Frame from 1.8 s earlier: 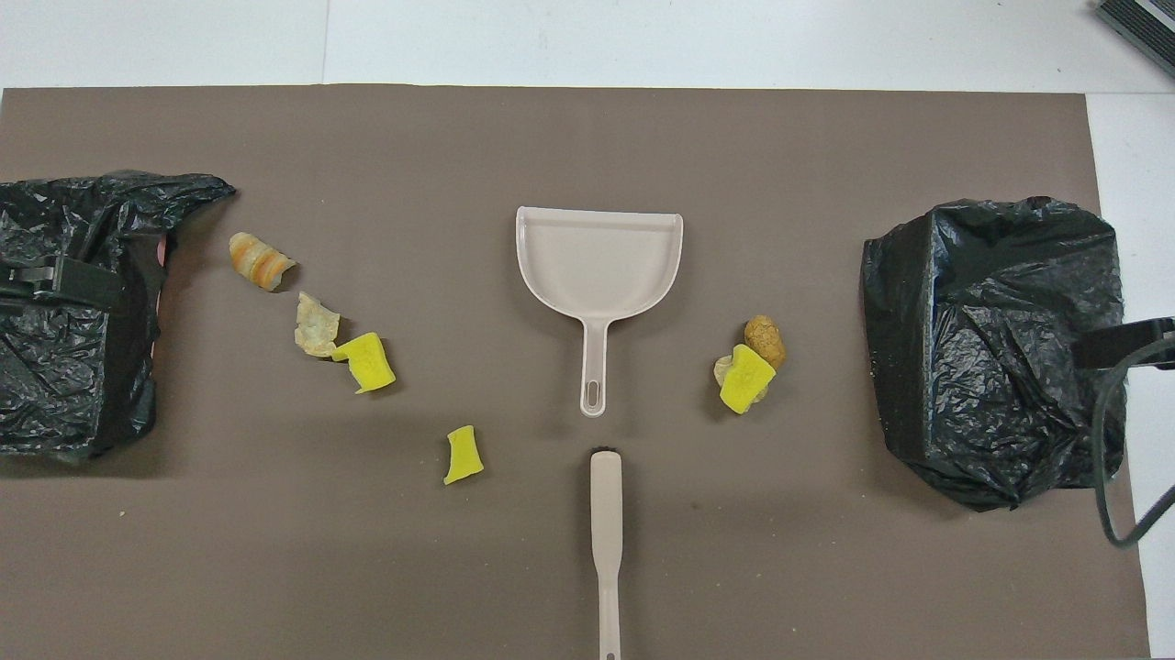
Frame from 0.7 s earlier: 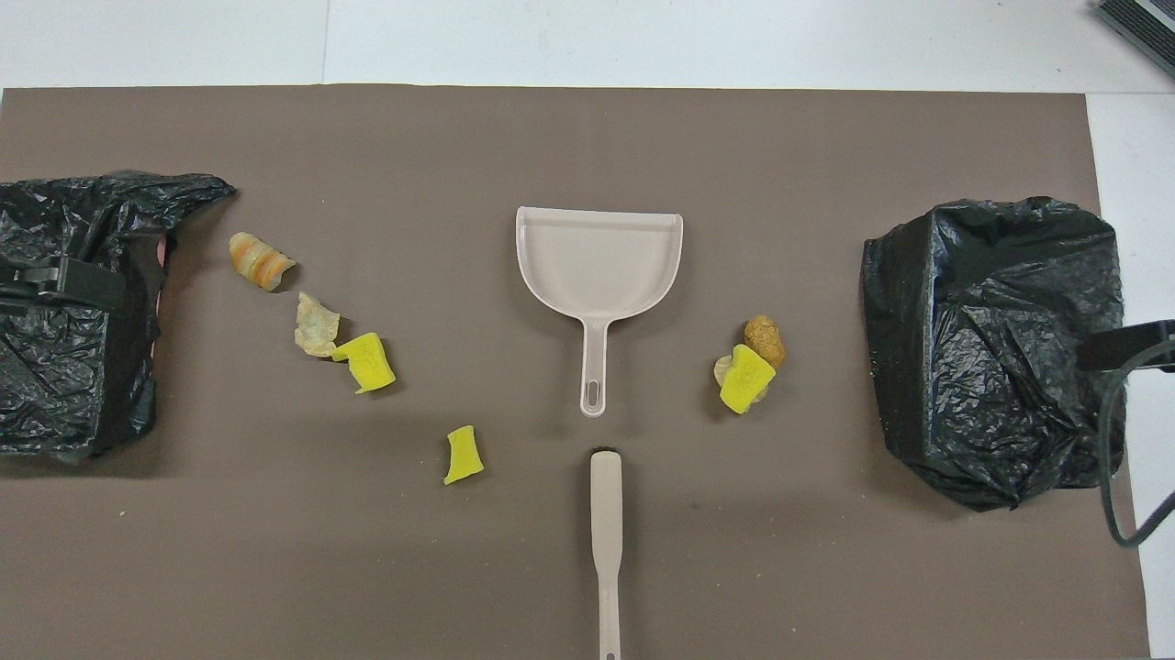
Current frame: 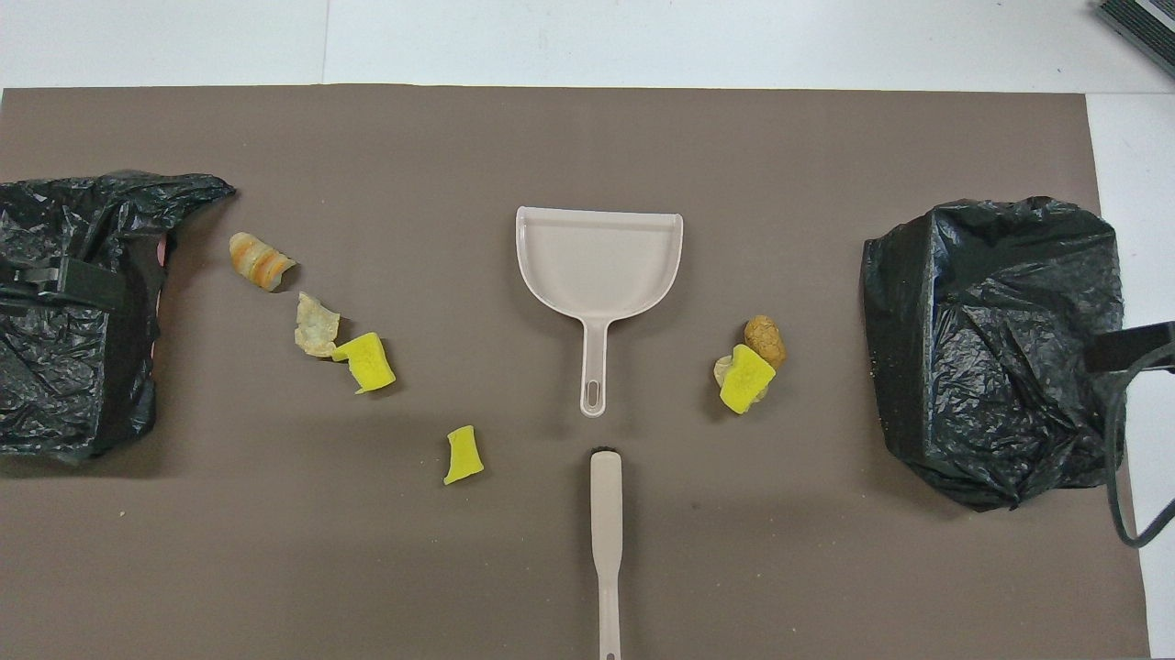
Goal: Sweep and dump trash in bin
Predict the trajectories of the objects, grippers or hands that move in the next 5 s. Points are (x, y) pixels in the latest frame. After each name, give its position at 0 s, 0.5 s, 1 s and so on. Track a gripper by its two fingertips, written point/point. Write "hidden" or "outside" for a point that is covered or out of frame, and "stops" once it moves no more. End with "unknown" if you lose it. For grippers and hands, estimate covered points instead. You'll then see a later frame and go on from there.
beige hand brush: (606, 556) (606, 556) (606, 556) (606, 556) (606, 556) (606, 556) (606, 556) (606, 556) (608, 557) (585, 542) (514, 471)
robot's left gripper: (120, 302)/(19, 303) (128, 305)/(29, 305) (213, 319)/(116, 307) (351, 373)/(255, 364) (468, 443)/(375, 438) (578, 526)/(496, 521) (645, 602)/(571, 593) (650, 618)/(579, 609) (628, 611)/(599, 609) (599, 594)/(579, 595) (533, 519)/(512, 523)

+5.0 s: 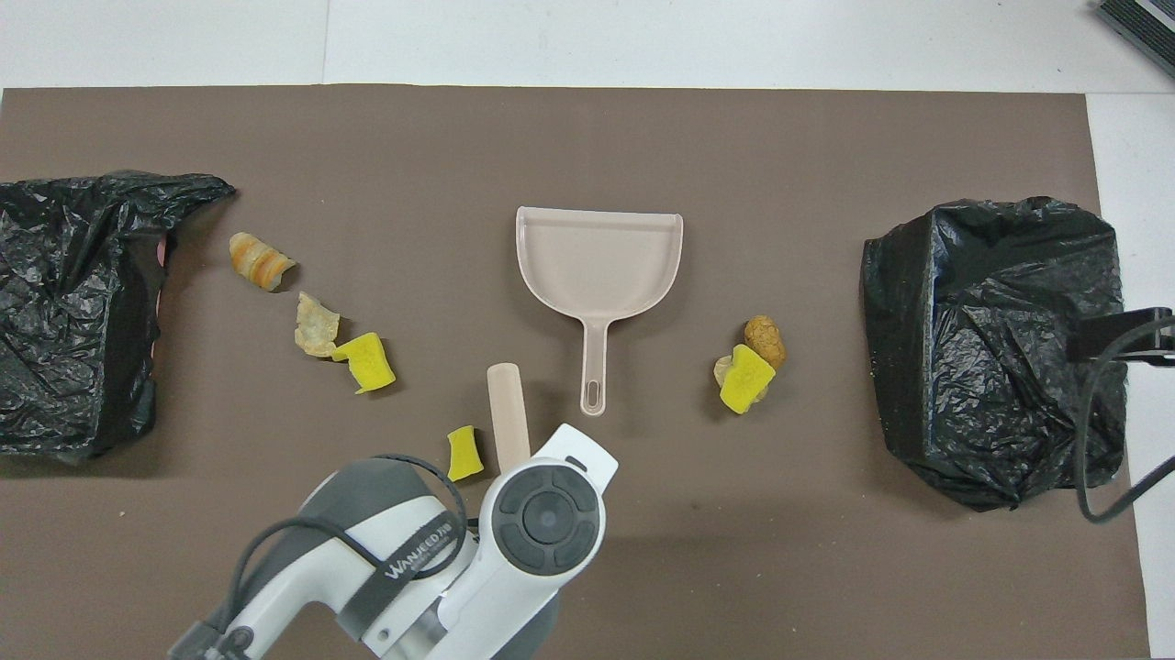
beige dustpan: (599, 279) (599, 279) (599, 279) (599, 279) (599, 279) (601, 273) (616, 265) (613, 335) (597, 429) (586, 450) (577, 437)
beige hand brush: (516, 473) (409, 381) (283, 326) (202, 287) (197, 289) (196, 327) (197, 373) (224, 403) (253, 409) (271, 387) (304, 378)
orange striped bread piece: (261, 260) (261, 260) (261, 260) (261, 260) (272, 270) (293, 289) (311, 319) (335, 340) (358, 344) (365, 345) (369, 345)
pale bread wedge: (316, 326) (316, 326) (316, 326) (316, 326) (316, 326) (320, 327) (342, 337) (372, 346) (396, 350) (404, 352) (405, 353)
notched yellow sponge piece: (367, 361) hidden hidden (367, 361) (367, 361) (367, 361) (389, 368) (420, 375) (443, 380) (452, 381) (453, 382)
robot's left gripper: (534, 521)/(513, 524) (429, 425)/(407, 430) (287, 365)/(264, 366) (192, 323)/(169, 324) (189, 333)/(170, 327) (159, 364)/(144, 352) (161, 413)/(147, 400) (187, 446)/(172, 433) (253, 459)/(236, 447) (247, 417)/(228, 409) (314, 420)/(296, 414)
robot's right gripper: outside/(1077, 347) (1076, 321)/(972, 312) (821, 314)/(738, 308) (660, 346)/(588, 339) (626, 358)/(559, 352) (601, 363)/(577, 361) (637, 331)/(614, 334) (701, 407)/(680, 421) (694, 496)/(681, 517) (708, 489)/(699, 512) (685, 465)/(677, 487)

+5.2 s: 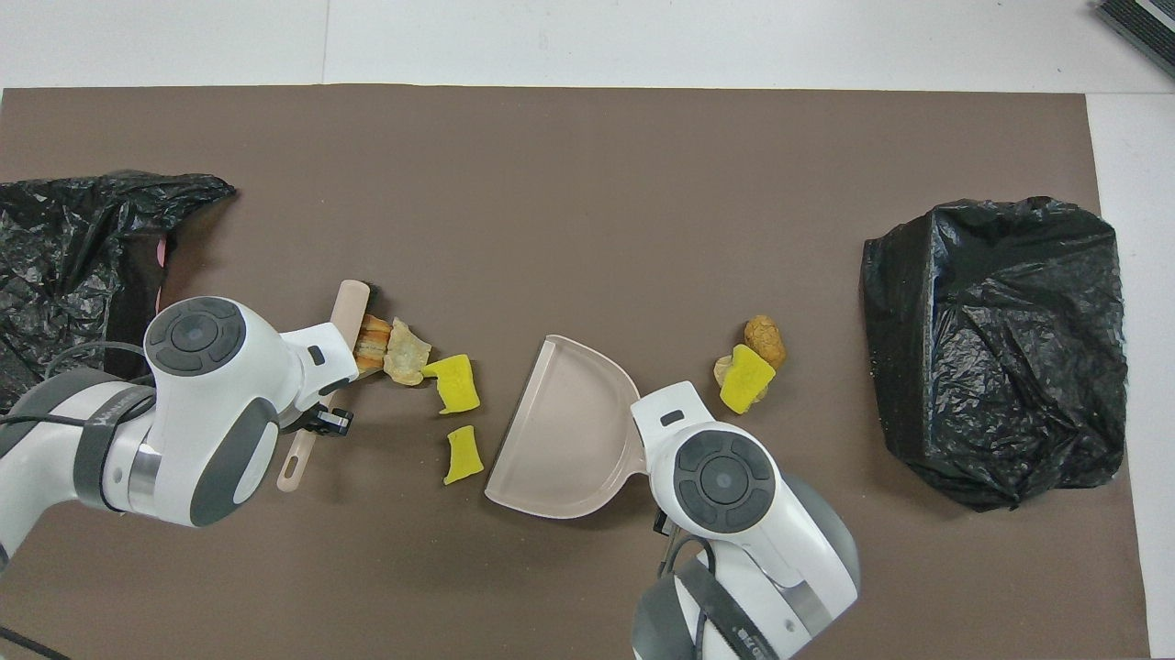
beige dustpan: (573, 433) (560, 431) (560, 431) (560, 431) (560, 431) (560, 430) (571, 419) (658, 381) (880, 323) (1036, 337) (1116, 356)
beige hand brush: (323, 381) (321, 380) (338, 404) (437, 448) (528, 497) (468, 453) (407, 421) (410, 436) (487, 498) (501, 526) (510, 535)
orange striped bread piece: (371, 345) (371, 345) (380, 352) (478, 392) (567, 422) (554, 411) (559, 396) (643, 355) (858, 296) (1016, 311) (1076, 332)
pale bread wedge: (406, 354) (406, 354) (415, 356) (513, 392) (593, 411) (589, 408) (601, 397) (691, 361) (914, 304) (1077, 317) (1142, 332)
notched yellow sponge piece: (453, 383) (453, 383) (463, 385) (555, 431) (597, 455) (584, 457) (589, 451) (670, 420) (888, 372) (1050, 385) (1122, 400)
small yellow sponge piece: (463, 455) (461, 455) (461, 455) (467, 451) (563, 488) (535, 472) (531, 456) (607, 421) (816, 367) (977, 380) (1053, 404)
robot's left gripper: (321, 423)/(303, 418) (322, 423)/(303, 419) (345, 446)/(325, 445) (446, 492)/(427, 490) (536, 541)/(516, 538) (492, 495)/(473, 497) (421, 456)/(401, 460) (425, 472)/(405, 475) (510, 550)/(490, 553) (525, 583)/(506, 586) (510, 518)/(445, 531)
robot's right gripper: (682, 461)/(674, 484) (668, 455)/(661, 477) (667, 455)/(661, 477) (667, 455)/(661, 477) (667, 455)/(661, 477) (667, 455)/(661, 476) (674, 447)/(667, 469) (774, 425)/(762, 450) (1038, 379)/(1024, 406) outside outside

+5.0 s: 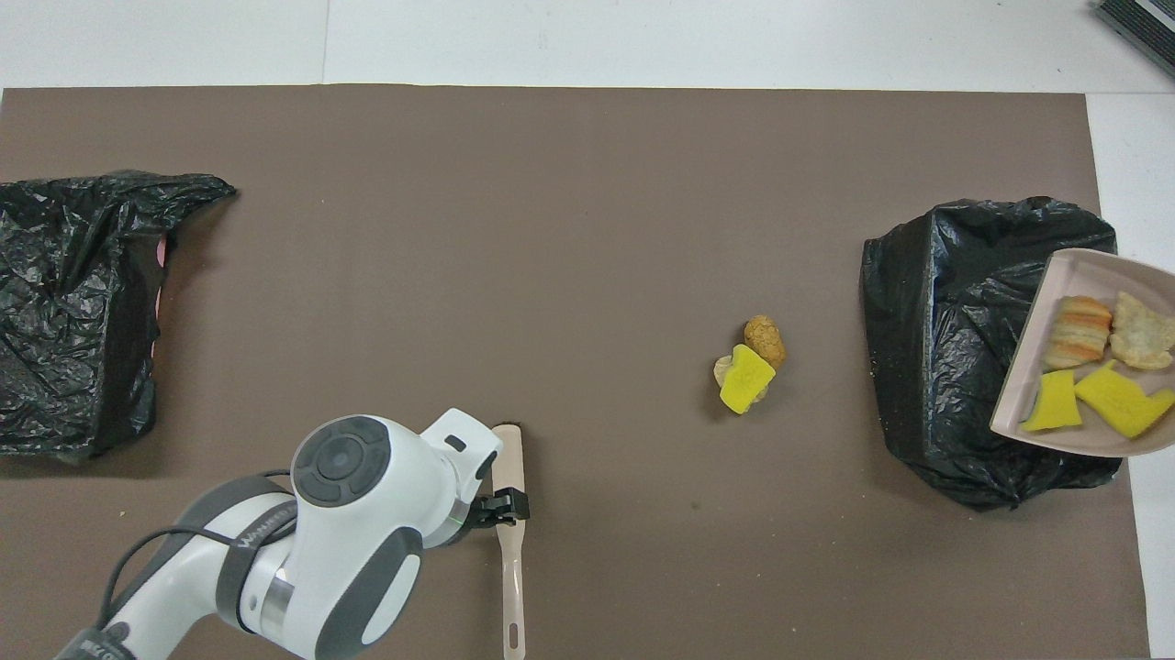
beige dustpan: (1116, 356) (1109, 365) (1111, 363) (1098, 341) (1094, 326) (1071, 289) (995, 251) (818, 219) (597, 219) (505, 249) (503, 253)
orange striped bread piece: (1078, 332) (955, 350) (957, 350) (953, 349) (957, 350) hidden (957, 350) hidden (957, 350) stops
pale bread wedge: (1144, 332) (1021, 335) (982, 343) (974, 341) (980, 343) hidden (982, 343) hidden (982, 343) stops
notched yellow sponge piece: (1124, 400) (1048, 392) (1013, 387) (988, 382) (958, 408) stops
small yellow sponge piece: (1054, 403) (1008, 422) (995, 427) (989, 425) (962, 436) stops
robot's left gripper: (511, 520)/(446, 532) (419, 406)/(346, 420) (279, 346)/(198, 352) (184, 313)/(89, 318) (183, 302)/(87, 306) (181, 302)/(85, 306) (183, 304)/(86, 304) (175, 305)/(77, 301) (165, 304)/(67, 302) stops
robot's right gripper: outside outside outside outside outside outside (1144, 334)/(1118, 359) (859, 339)/(828, 349) (611, 313)/(587, 316) (523, 339)/(501, 341) (530, 325)/(482, 327)

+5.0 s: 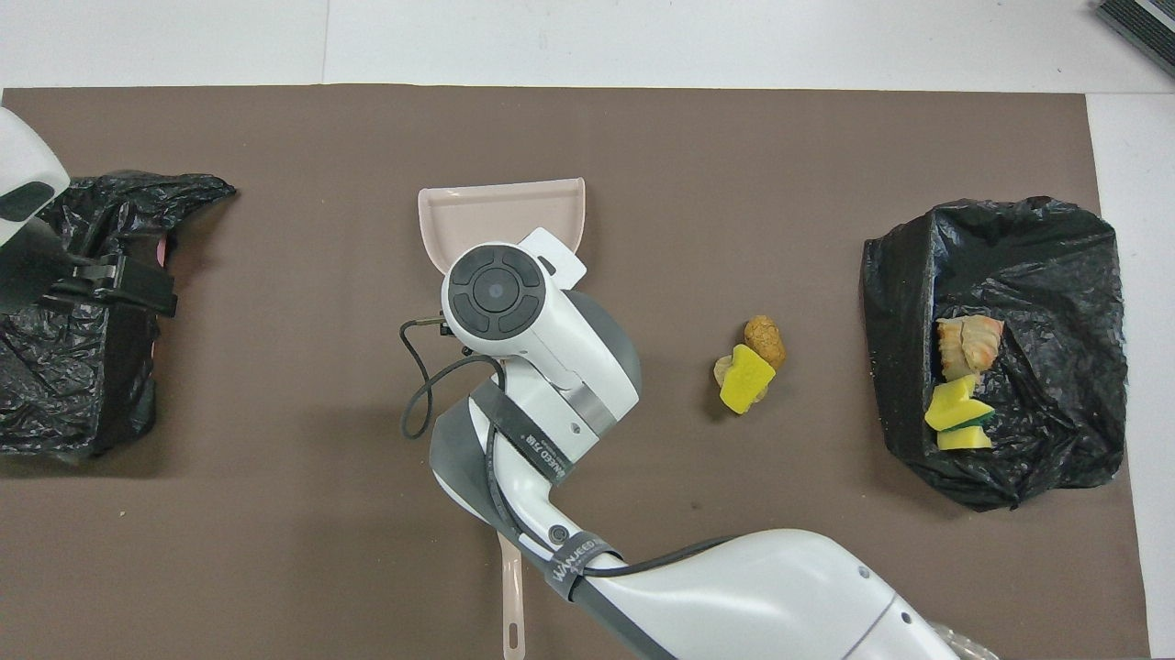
beige dustpan: (503, 253) (503, 253) (503, 253) (503, 253) (503, 253) (503, 253) (503, 253) (502, 252) (493, 249) (466, 245) (466, 272)
beige hand brush: (510, 535) (510, 535) (510, 535) (510, 535) (510, 536) (520, 539) (571, 535) (674, 503) (789, 432) (818, 420) (813, 426)
robot's left gripper: (165, 304)/(67, 302) (178, 305)/(80, 301) (289, 299)/(197, 290) (441, 282)/(362, 277) (512, 287)/(440, 285) (530, 317)/(462, 319) (526, 334)/(470, 336) (520, 345)/(488, 345) (505, 335)/(482, 336) (435, 333)/(412, 328) (395, 368)/(373, 357)
robot's right gripper: (530, 325)/(483, 327) (555, 408)/(474, 414) (540, 561)/(463, 571) (557, 598)/(486, 610) (540, 597)/(498, 604) (527, 602)/(507, 605) (594, 618)/(572, 620) (684, 589)/(659, 588) (832, 492)/(808, 493) (853, 470)/(831, 471) (833, 483)/(813, 484)

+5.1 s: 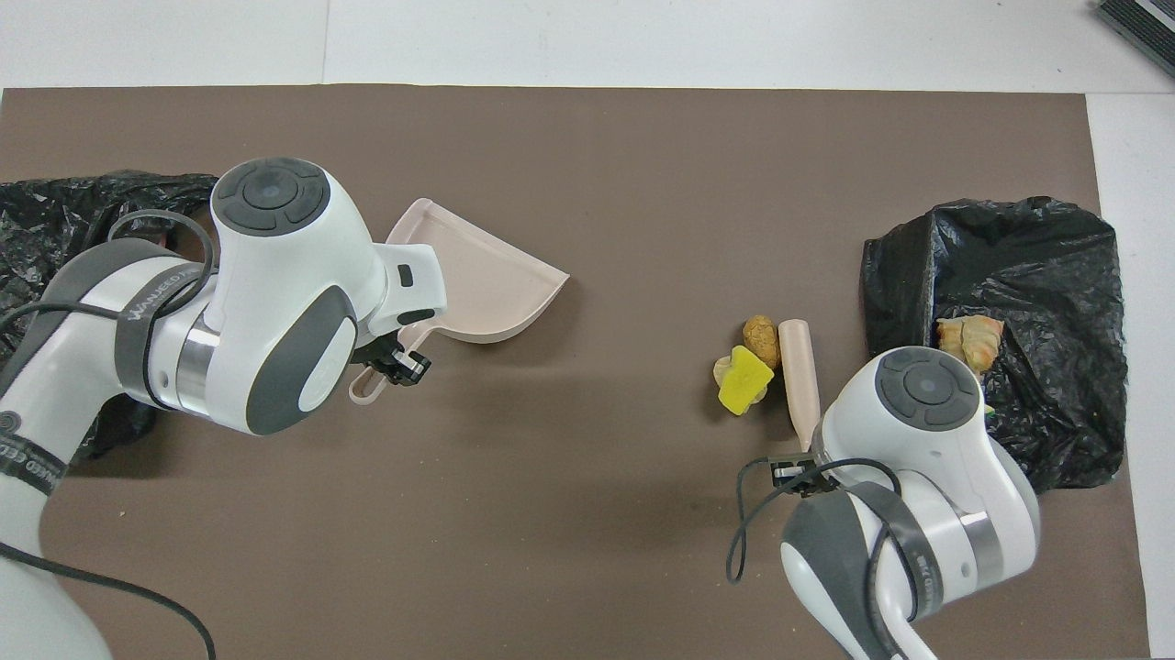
beige dustpan: (468, 282) (501, 321) (524, 374) (548, 388) (555, 393) (557, 385) (545, 355) (480, 313) (383, 270) (255, 278) (108, 301)
beige hand brush: (808, 429) (795, 433) (749, 439) (701, 444) (656, 445) (653, 426) (723, 429) (689, 480) (625, 534) (606, 536) (609, 537)
yellow and green sponge piece: (745, 379) (734, 385) (693, 411) (641, 425) (546, 411) (547, 398) (526, 370) (466, 331) (372, 291) (249, 299) (109, 323)
brown nugget: (764, 339) (756, 341) (707, 347) (663, 349) (624, 347) (592, 328) (567, 298) (507, 256) (414, 209) (293, 215) (155, 237)
small pale food chunk: (736, 376) (734, 381) (704, 392) (661, 398) (621, 396) (573, 370) (550, 341) (490, 301) (397, 258) (275, 266) (137, 290)
robot's left gripper: (396, 373)/(375, 360) (412, 402)/(394, 385) (405, 426)/(396, 403) (432, 426)/(427, 403) (440, 426)/(436, 402) (450, 416)/(446, 393) (427, 395)/(422, 373) (355, 346)/(351, 322) (239, 309)/(235, 284) (106, 314)/(104, 289) outside
robot's right gripper: (826, 486)/(806, 487) (813, 491)/(793, 492) (764, 499)/(744, 500) (715, 505)/(696, 505) (655, 513)/(636, 511) (657, 496)/(636, 494) (754, 488)/(732, 490) (699, 572)/(676, 573) (640, 610)/(619, 613) (621, 603)/(601, 605) (624, 599)/(583, 602)

